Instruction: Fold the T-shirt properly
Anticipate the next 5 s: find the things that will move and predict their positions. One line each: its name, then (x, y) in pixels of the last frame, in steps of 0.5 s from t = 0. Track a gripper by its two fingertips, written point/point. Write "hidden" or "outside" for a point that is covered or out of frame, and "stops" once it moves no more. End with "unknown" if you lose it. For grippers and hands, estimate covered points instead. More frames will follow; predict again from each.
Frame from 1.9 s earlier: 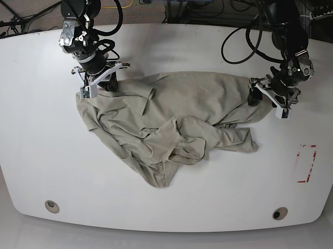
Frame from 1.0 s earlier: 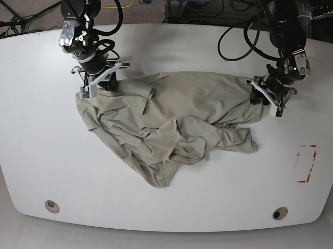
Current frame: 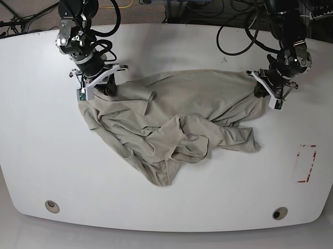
beige T-shirt: (173, 119) (174, 118) (174, 119) (176, 120) (179, 115) (180, 113) (181, 110) (182, 108) stops
robot's left gripper: (259, 99)/(258, 99) (260, 98)/(259, 97) (264, 109)/(262, 109) (272, 88)/(271, 87) (267, 100)/(266, 99) (268, 85)/(267, 84) (280, 83)/(273, 80) (274, 92)/(270, 91) (278, 82)/(270, 78) (302, 83)/(292, 80) (305, 85)/(295, 82)
robot's right gripper: (113, 97)/(112, 97) (111, 96)/(110, 96) (108, 100)/(108, 100) (111, 97)/(110, 97) (110, 102)/(109, 102) (111, 95)/(111, 95) (116, 90)/(110, 91) (122, 94)/(109, 95) (129, 78)/(109, 78) (129, 79)/(109, 78) (133, 104)/(113, 103)

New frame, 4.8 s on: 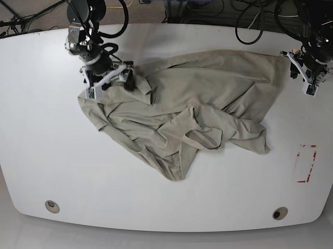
robot's left gripper: (304, 84)/(294, 81) (308, 94)/(297, 91) (307, 95)/(297, 92) (309, 94)/(299, 91) (297, 97)/(287, 93) (297, 98)/(286, 93) (296, 96)/(286, 92) (298, 93)/(287, 89) stops
robot's right gripper: (131, 94)/(111, 93) (131, 121)/(112, 120) (127, 123)/(107, 122) (121, 104)/(100, 105) (110, 147)/(88, 147) (104, 143)/(83, 143) (94, 125)/(74, 123) (108, 102)/(88, 102) (107, 106)/(87, 106) (101, 126)/(81, 125) (97, 143)/(78, 142)

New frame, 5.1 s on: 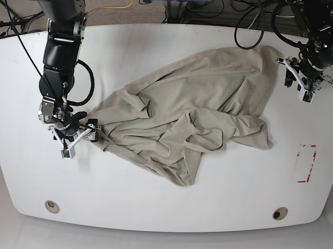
beige T-shirt: (186, 112) (186, 112) (187, 112) (187, 112) (187, 112) (187, 112) (188, 110) (188, 109) (189, 116) (192, 143) (196, 170)
robot's left gripper: (298, 93)/(287, 89) (298, 93)/(287, 89) (299, 94)/(285, 89) (302, 92)/(277, 82) (292, 83)/(267, 73) (283, 81)/(261, 70) (273, 77)/(272, 76) (274, 77)/(273, 77) (278, 97)/(277, 97) (287, 131)/(286, 131) (309, 183)/(308, 183)
robot's right gripper: (95, 143)/(77, 142) (96, 140)/(79, 139) (92, 139)/(91, 139) (92, 138)/(92, 137) (92, 137)/(92, 137) (93, 137)/(92, 136) (93, 136)/(92, 136) (100, 133)/(99, 133) (91, 145)/(90, 145) (76, 167)/(75, 167) (64, 197)/(63, 197)

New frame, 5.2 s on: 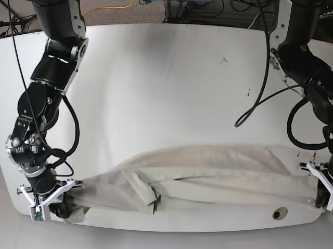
beige T-shirt: (198, 183) (199, 202) (200, 215) (188, 182) (181, 150) (184, 124) (185, 106) (186, 96) stops
robot's left gripper: (319, 207)/(318, 206) outside outside (320, 228)/(319, 228) (303, 164)/(302, 164) (297, 107)/(296, 107) (295, 74)/(294, 74) (298, 60)/(298, 60) (298, 62)/(297, 61) (309, 67)/(289, 54) (311, 85)/(290, 73)
robot's right gripper: (63, 214)/(62, 214) outside outside (42, 231)/(41, 231) (62, 159)/(61, 159) (77, 112)/(77, 112) (79, 85)/(78, 85) (80, 71)/(79, 71) (90, 70)/(74, 69) (93, 83)/(67, 80) (88, 119)/(62, 117)

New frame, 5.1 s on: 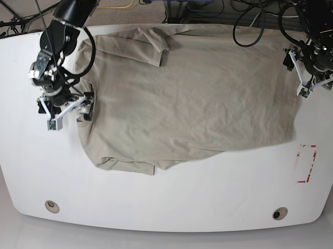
robot's left gripper: (313, 87)/(292, 76) (320, 97)/(299, 88) (327, 97)/(306, 88) (331, 110)/(309, 102) (331, 126)/(310, 123) (316, 134)/(298, 135) (304, 139)/(286, 138) (297, 136)/(280, 136) (288, 140)/(271, 139) (277, 139)/(273, 139) (274, 139)/(273, 139)
robot's right gripper: (87, 124)/(62, 122) (84, 147)/(62, 143) (96, 146)/(74, 142) (97, 147)/(85, 144) (93, 145)/(91, 144) stops

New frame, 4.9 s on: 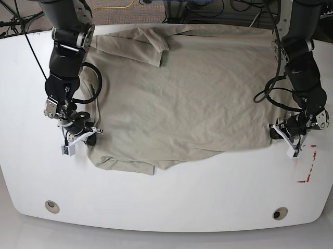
beige T-shirt: (185, 94) (186, 93) (191, 99) (193, 141) (190, 198) (188, 214) (186, 192) (178, 148) (176, 124) (178, 117) (180, 113)
robot's left gripper: (274, 140)/(273, 140) (284, 142)/(283, 141) (293, 156)/(292, 155) (314, 189)/(312, 189) outside outside (313, 207)/(311, 207) (288, 134)/(287, 133) (282, 105)/(280, 104) (280, 92)/(279, 91) (284, 84)/(283, 83)
robot's right gripper: (92, 145)/(92, 145) (88, 147)/(88, 147) (81, 154)/(81, 154) (63, 186)/(62, 186) (41, 237)/(40, 237) outside (45, 201)/(44, 201) (62, 137)/(62, 137) (69, 97)/(68, 98) (77, 83)/(76, 83) (77, 76)/(76, 76)

